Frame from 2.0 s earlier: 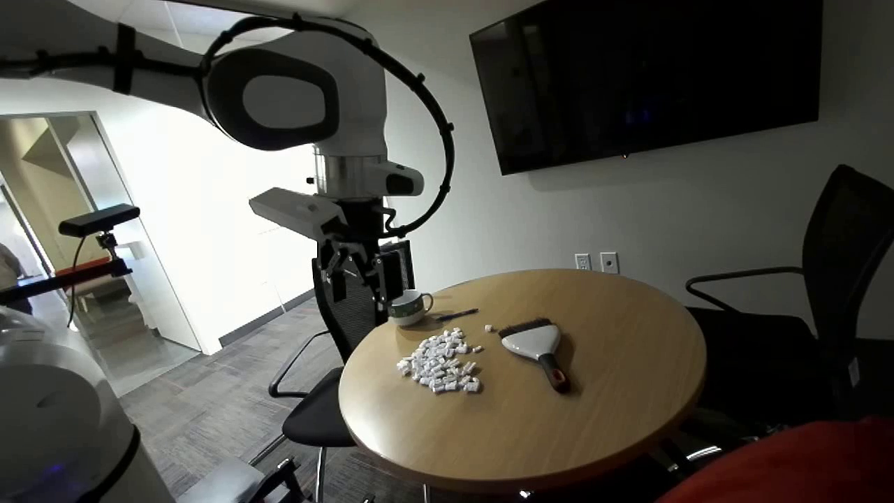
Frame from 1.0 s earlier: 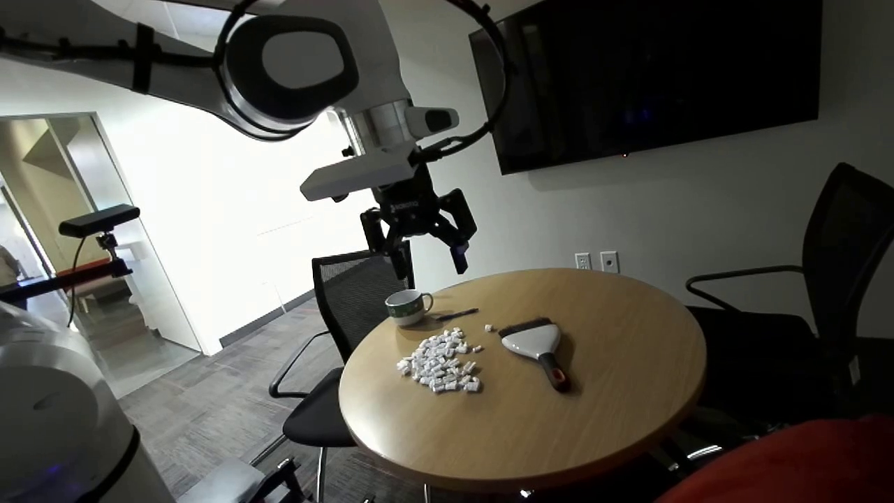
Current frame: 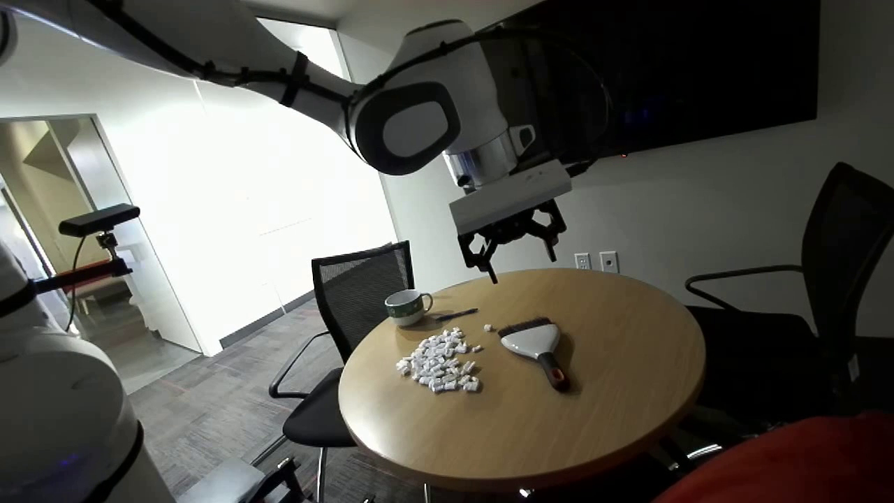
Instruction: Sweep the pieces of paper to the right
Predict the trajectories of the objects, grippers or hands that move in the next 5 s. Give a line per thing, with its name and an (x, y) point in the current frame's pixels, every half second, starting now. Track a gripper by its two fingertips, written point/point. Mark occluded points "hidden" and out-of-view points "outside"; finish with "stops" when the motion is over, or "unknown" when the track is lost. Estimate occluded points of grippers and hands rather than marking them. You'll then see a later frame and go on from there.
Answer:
gripper: (551, 259)/(499, 280) (549, 260)/(497, 280) (553, 290)/(508, 305) (580, 331)/(539, 342) (591, 337)/(550, 346) (587, 335)/(547, 346) (575, 344)/(537, 356) (570, 354)/(533, 367) (560, 361)/(523, 372) (560, 363)/(529, 373) (552, 366)/(538, 371)

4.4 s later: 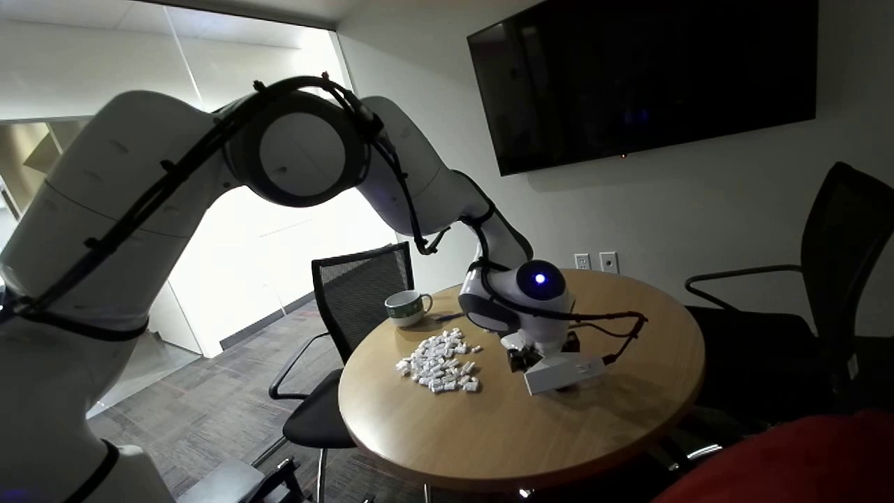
white hand brush with dark handle: (538, 349) (538, 349) (532, 348) (513, 340) (490, 329) (464, 322) (438, 322) (435, 328) (445, 337) (461, 342) (480, 343)
gripper: (562, 363)/(527, 373) (553, 366)/(538, 371) (550, 365)/(535, 370) (540, 348)/(526, 356) (522, 327)/(511, 336) (490, 314)/(481, 324) (464, 312)/(457, 321) (460, 313)/(453, 322) (472, 323)/(465, 332) (491, 335)/(483, 343) (513, 339)/(505, 348)

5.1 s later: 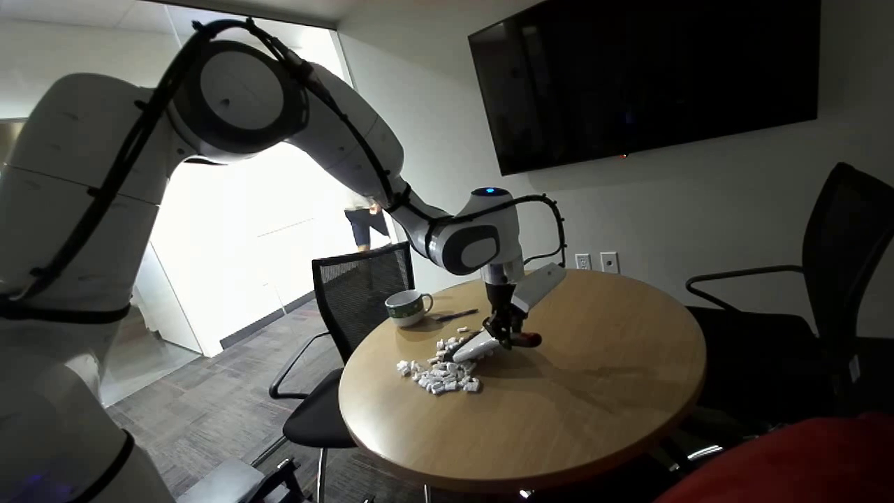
white hand brush with dark handle: (485, 344) (474, 331) (441, 321) (418, 339) (423, 345) (455, 341) (483, 342) (488, 331) (460, 308) (441, 286) (450, 289)
pile of white paper pieces: (450, 363) (451, 362) (451, 362) (451, 362) (453, 362) (459, 362) (469, 368) (476, 369) stops
gripper: (518, 338)/(509, 347) (504, 318)/(496, 327) (470, 309)/(464, 317) (444, 323)/(440, 331) (451, 329)/(448, 336) (483, 322)/(479, 330) (513, 325)/(509, 334) (517, 313)/(513, 322) (481, 290)/(478, 299) (465, 272)/(460, 279) (477, 274)/(471, 280)

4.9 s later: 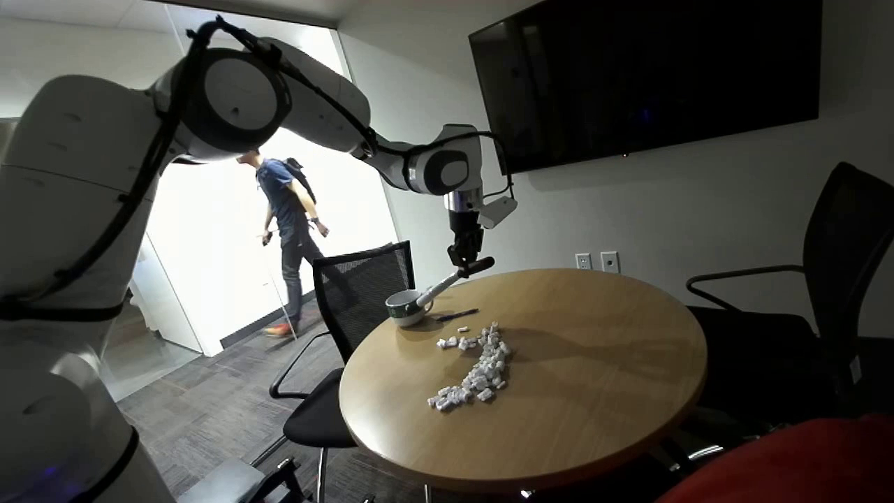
white hand brush with dark handle: (447, 284) (458, 303) (462, 321) (491, 324) (520, 326) (511, 315) (468, 319) (426, 333) (415, 344) (416, 353) (418, 359)
gripper: (472, 270)/(466, 277) (484, 292)/(478, 298) (488, 307)/(481, 313) (513, 311)/(506, 317) (556, 315)/(547, 322) (556, 304)/(549, 312) (495, 300)/(491, 308) (443, 317)/(441, 326) (439, 332)/(437, 340) (449, 347)/(448, 356) (449, 345)/(447, 362)

